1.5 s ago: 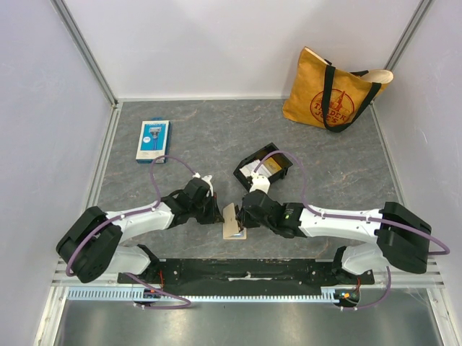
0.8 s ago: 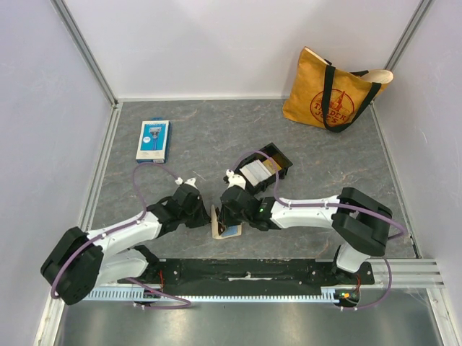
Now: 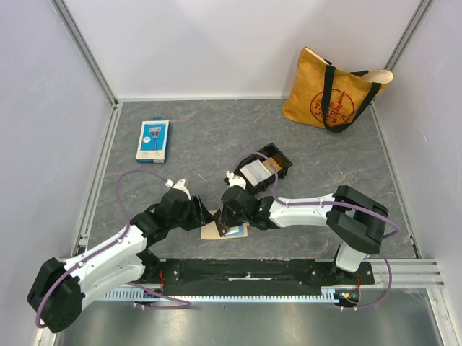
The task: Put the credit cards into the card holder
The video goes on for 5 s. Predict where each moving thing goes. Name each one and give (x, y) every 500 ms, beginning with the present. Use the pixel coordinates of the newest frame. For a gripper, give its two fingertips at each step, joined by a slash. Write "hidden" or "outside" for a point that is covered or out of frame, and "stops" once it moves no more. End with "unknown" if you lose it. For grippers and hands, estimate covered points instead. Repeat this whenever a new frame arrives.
black credit card: (221, 223) (230, 220) (238, 217) (247, 214) (249, 216) (245, 216) (237, 218) (225, 217) (234, 220) stops
robot's left gripper: (204, 221)/(213, 218) (198, 228)/(208, 224) (207, 226)/(207, 226) stops
robot's right gripper: (221, 220)/(221, 220) (222, 220)/(222, 220) (233, 216)/(233, 216) (249, 212)/(249, 212) (251, 215)/(251, 215) (246, 215)/(246, 215) (234, 217)/(234, 217) (225, 214)/(225, 214) (235, 217)/(235, 217) stops

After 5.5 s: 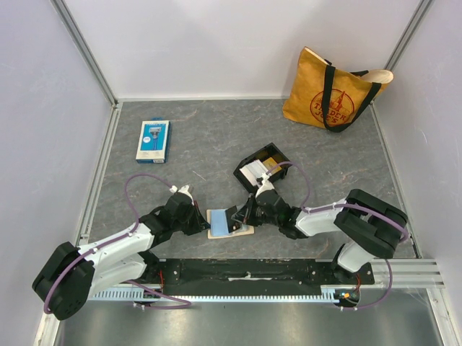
black credit card: (233, 219) (230, 216) (231, 219) (226, 220) (227, 221) (223, 221) (219, 221) (221, 220) (224, 218) stops
robot's right gripper: (233, 217)/(233, 217) (230, 216)/(230, 216) (231, 219)/(231, 219) (226, 219)/(226, 219) (228, 219)/(235, 219) (224, 222)/(230, 221) (222, 221)/(226, 221) (238, 184)/(250, 183) (254, 163)/(271, 161) (254, 165)/(270, 163) (251, 168)/(265, 167)

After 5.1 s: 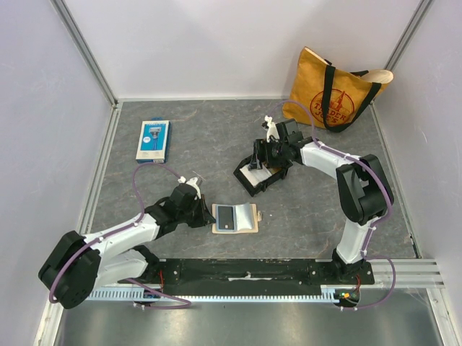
black credit card: hidden hidden hidden hidden hidden (268, 164) (267, 163) (266, 163) (268, 162) (275, 169) (283, 178)
robot's right gripper: (251, 168)/(265, 167) (252, 168)/(264, 166) (255, 166)/(264, 166) (259, 165)/(264, 165) (261, 164)/(264, 164) (264, 162)/(265, 162) (267, 158)/(267, 158) (264, 160)/(264, 160) (266, 156)/(266, 156) (271, 149)/(271, 149) (283, 164)/(283, 164)

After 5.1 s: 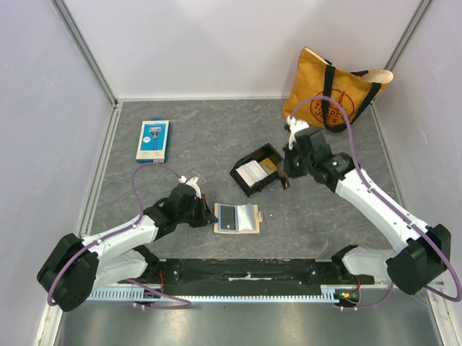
black credit card: (284, 179) (287, 213) (287, 218) (287, 217) (283, 213) (254, 204) (231, 204) (226, 204) (223, 204) (222, 204) hidden
robot's right gripper: (283, 169)/(283, 169) (285, 209)/(285, 209) (284, 211)/(285, 211) (286, 213)/(286, 213) (286, 211)/(286, 211) (256, 204)/(256, 204) (231, 203)/(231, 203) (226, 204)/(226, 204) (224, 206)/(224, 206) (223, 208)/(223, 208) (228, 208)/(228, 208)

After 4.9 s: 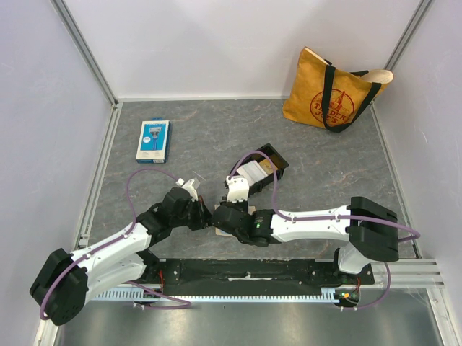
black credit card: hidden hidden hidden (244, 216) (244, 221) (243, 226) (241, 226) (239, 227) (237, 227) (235, 228) (230, 228)
robot's left gripper: (218, 221)/(218, 221) (218, 221)/(218, 221) (216, 224)/(216, 224) (216, 229)/(216, 229) stops
robot's right gripper: (226, 208)/(226, 208) (235, 208)/(235, 208) (249, 210)/(249, 210) (244, 215)/(244, 215) (244, 222)/(244, 222) (245, 225)/(245, 225) (242, 225)/(242, 225) (240, 227)/(240, 227) (234, 227)/(234, 227) (233, 224)/(244, 225) (228, 225)/(236, 225)

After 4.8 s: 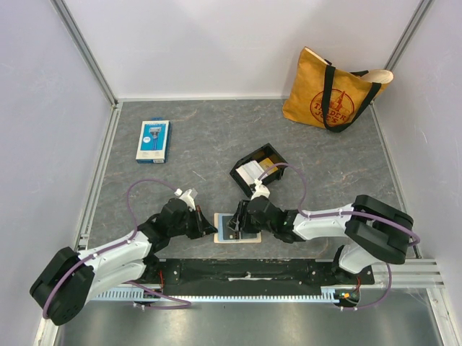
robot's right gripper: (228, 225)/(237, 225) (231, 225)/(235, 226) (226, 228)/(233, 228) (225, 227)/(235, 226) (236, 176)/(253, 176) (251, 162)/(268, 160) (251, 166)/(267, 163) (248, 167)/(263, 165) (248, 167)/(260, 166) (251, 166)/(260, 166) (252, 166)/(260, 165)

